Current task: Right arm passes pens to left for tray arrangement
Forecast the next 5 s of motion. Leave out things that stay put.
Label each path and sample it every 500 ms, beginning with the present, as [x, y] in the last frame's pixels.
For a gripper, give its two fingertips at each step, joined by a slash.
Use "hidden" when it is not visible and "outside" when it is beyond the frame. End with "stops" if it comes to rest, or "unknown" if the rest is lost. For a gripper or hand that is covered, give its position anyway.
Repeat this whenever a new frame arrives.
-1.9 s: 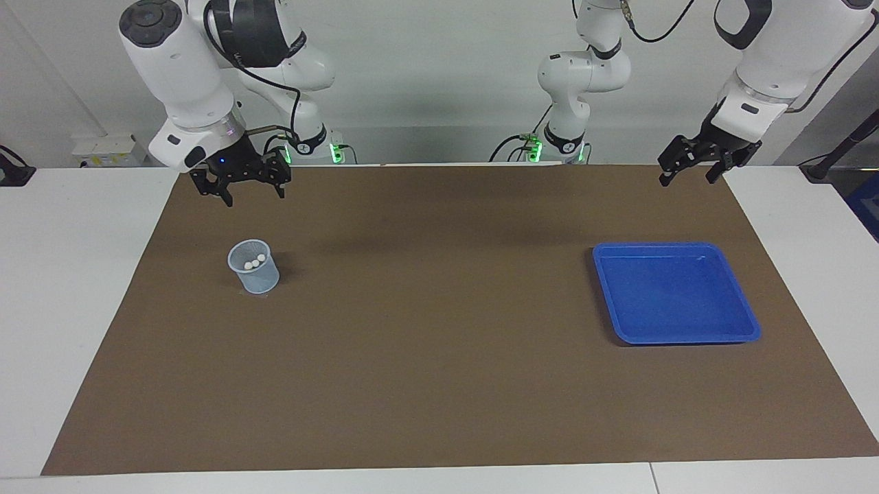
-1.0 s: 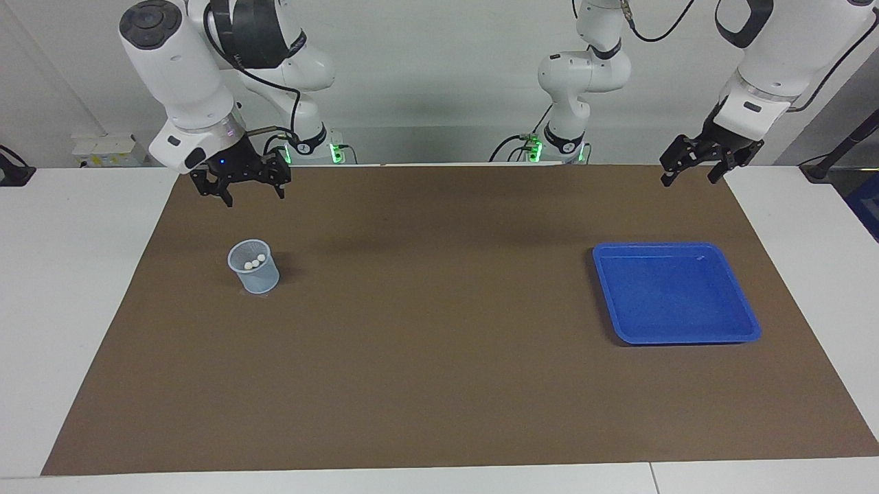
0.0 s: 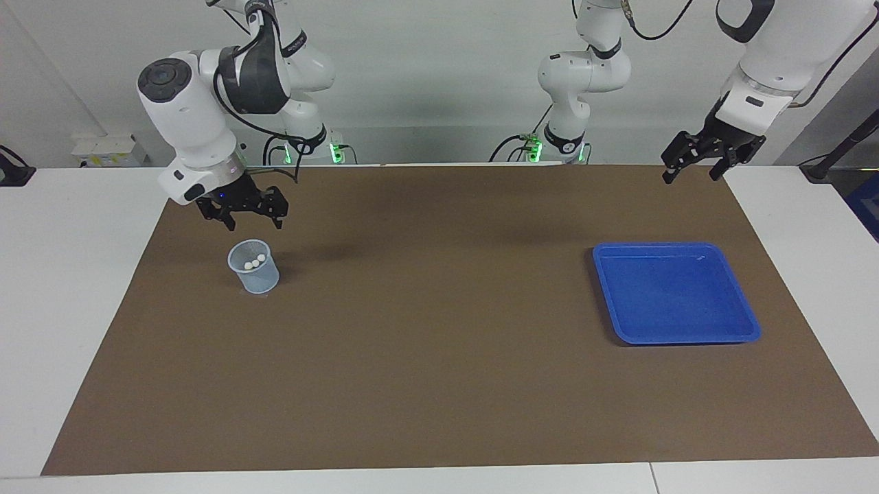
green pen: [257, 273] [257, 273] [257, 273] [257, 273] [257, 273] [257, 273] [257, 273] [257, 269] [256, 248] [276, 219] [351, 212]
robot's left gripper: [669, 179]/[713, 176] [646, 163]/[686, 162] [634, 161]/[671, 155] [628, 161]/[664, 155] [621, 161]/[651, 153] [594, 171]/[613, 160] [564, 182]/[569, 168] [529, 192]/[528, 174] [528, 179]/[531, 164] [531, 188]/[533, 173] [534, 217]/[526, 198]
robot's right gripper: [235, 228]/[279, 226] [240, 242]/[276, 252] [250, 247]/[278, 258] [258, 254]/[273, 259] [259, 257]/[273, 263] [258, 258]/[272, 263] [256, 257]/[270, 263] [258, 255]/[266, 258] [250, 237]/[257, 239] [250, 202]/[258, 203] [333, 196]/[340, 195]

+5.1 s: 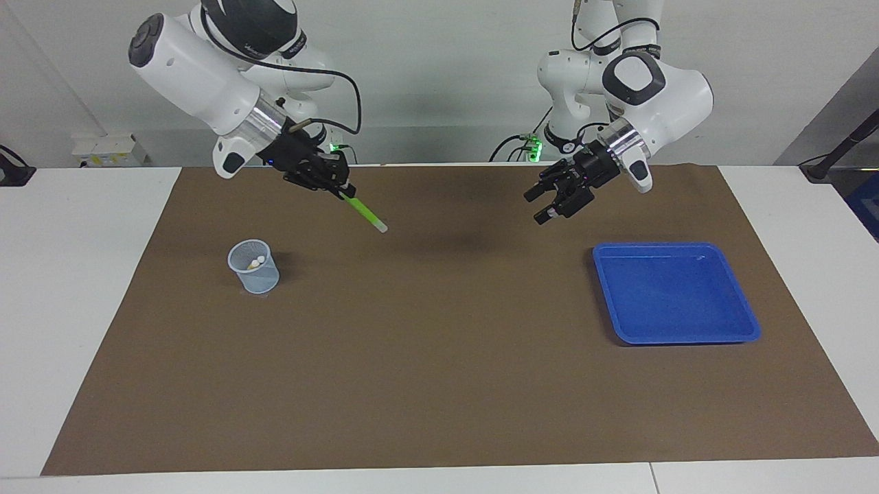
green pen: [364, 211] [442, 214] [478, 209] [488, 205] [490, 204] [493, 200] [495, 197] [503, 193] [538, 190] [591, 195] [624, 214]
robot's left gripper: [538, 220]/[527, 200] [525, 225]/[511, 204] [506, 220]/[495, 198] [488, 214]/[480, 194] [484, 212]/[479, 197] [488, 206]/[487, 202] [489, 205]/[488, 201] [492, 199]/[492, 195] [531, 195]/[534, 192] [586, 198]/[591, 197] [616, 213]/[623, 213]
robot's right gripper: [346, 196]/[353, 194] [433, 199]/[440, 198] [471, 189]/[477, 187] [475, 186]/[481, 184] [475, 186]/[481, 184] [478, 184]/[485, 182] [478, 183]/[485, 181] [464, 189]/[484, 182] [402, 202]/[434, 201] [329, 206]/[367, 208] [264, 218]/[300, 226]

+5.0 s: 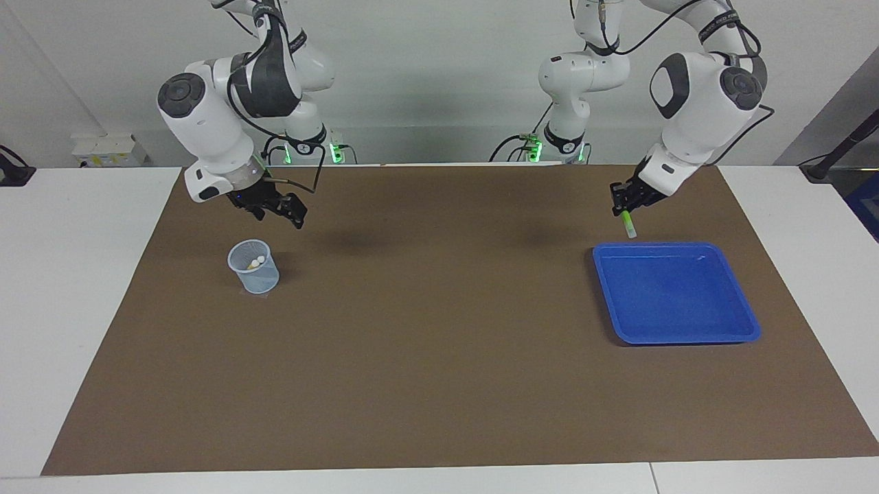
green pen: [625, 214] [637, 247] [638, 266] [636, 283] [635, 288] stops
robot's left gripper: [617, 214]/[623, 213] [630, 247]/[637, 246] [631, 268]/[637, 268] [627, 286]/[634, 285] [630, 291]/[637, 291] [624, 292]/[643, 291] [623, 290]/[648, 288] [633, 274]/[663, 271] [634, 252]/[661, 245] [626, 230]/[638, 215] [608, 237]/[601, 212]
robot's right gripper: [264, 218]/[300, 226] [223, 238]/[266, 231] [223, 257]/[255, 240] [247, 268]/[264, 241] [266, 277]/[267, 250] [276, 273]/[269, 250] [275, 269]/[266, 247] [271, 268]/[262, 246] [269, 266]/[262, 249] stops

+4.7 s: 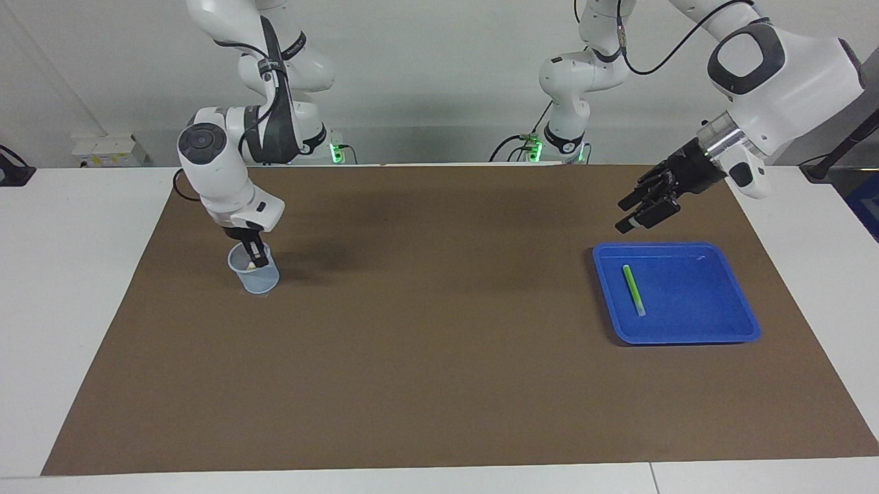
robot's left gripper: [622, 229]/[623, 208] [586, 240]/[576, 213] [562, 234]/[552, 208] [552, 238]/[541, 211] [555, 237]/[543, 210] [557, 237]/[544, 208] [557, 236]/[545, 208] [565, 238]/[552, 209] stops
robot's right gripper: [264, 266]/[257, 249] [264, 266]/[257, 249] [264, 266]/[257, 249] [265, 267]/[256, 248] [261, 259]/[259, 254] [255, 256]/[255, 255] [258, 257]/[256, 239] [271, 254]/[269, 236] stops

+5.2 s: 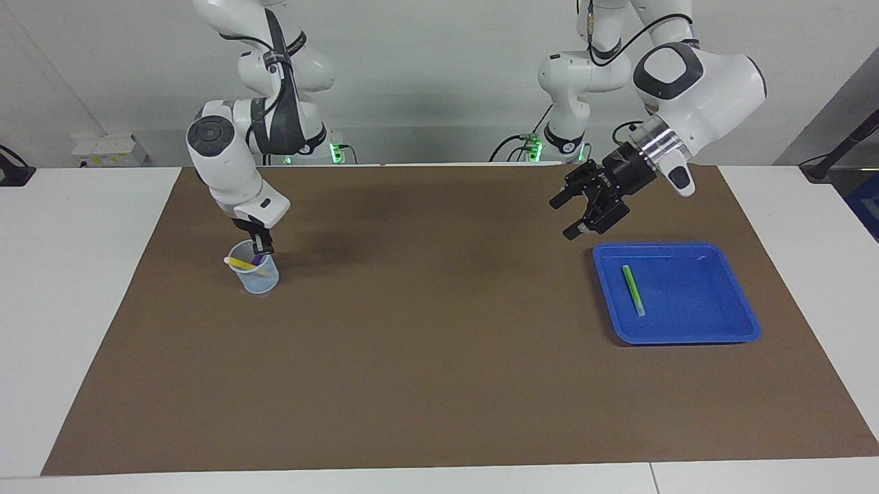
purple pen: [255, 263] [254, 262] [252, 256] [254, 241] [258, 229] [315, 212] [401, 207] [465, 200] [490, 195] stops
robot's left gripper: [568, 235]/[554, 207] [569, 235]/[554, 207] [569, 235]/[554, 207] [569, 235]/[554, 207] [571, 235]/[553, 204] [578, 233]/[556, 201] [569, 224]/[546, 190] [539, 200]/[522, 168] [529, 196]/[513, 164] [517, 201]/[500, 170] [505, 207]/[487, 178]
robot's right gripper: [270, 254]/[269, 243] [269, 252]/[268, 245] [265, 247]/[264, 241] [261, 233]/[262, 226] [259, 226]/[263, 220] [309, 216]/[316, 210] [392, 206]/[400, 202] [454, 200]/[461, 197] [470, 191]/[477, 188] stops

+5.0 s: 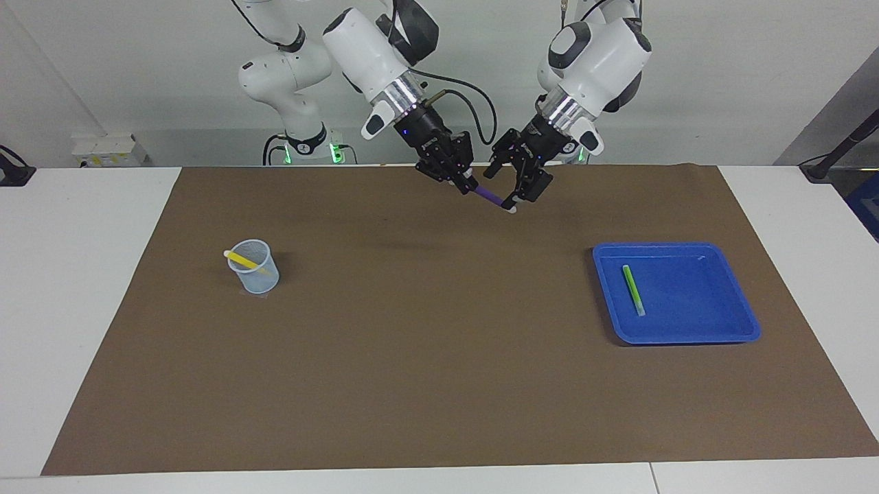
purple pen: [489, 196] [488, 199] [488, 199] [488, 199] [488, 199] [488, 199] [488, 199] [489, 197] [495, 193] [498, 192] [526, 193]
robot's left gripper: [505, 207]/[487, 178] [504, 209]/[485, 182] [501, 212]/[482, 185] [491, 219]/[473, 192] [491, 218]/[473, 192] [487, 217]/[473, 195] [490, 213]/[477, 193] [484, 205]/[481, 199] [489, 201]/[486, 196] [490, 200]/[487, 194] [524, 197]/[527, 193]
robot's right gripper: [469, 192]/[475, 189] [469, 196]/[475, 193] [469, 196]/[475, 193] [469, 196]/[475, 193] [469, 196]/[475, 193] [469, 196]/[475, 193] [468, 196]/[474, 193] [468, 196]/[475, 193] [472, 192]/[479, 189] [451, 200]/[478, 189] [380, 214]/[416, 207]

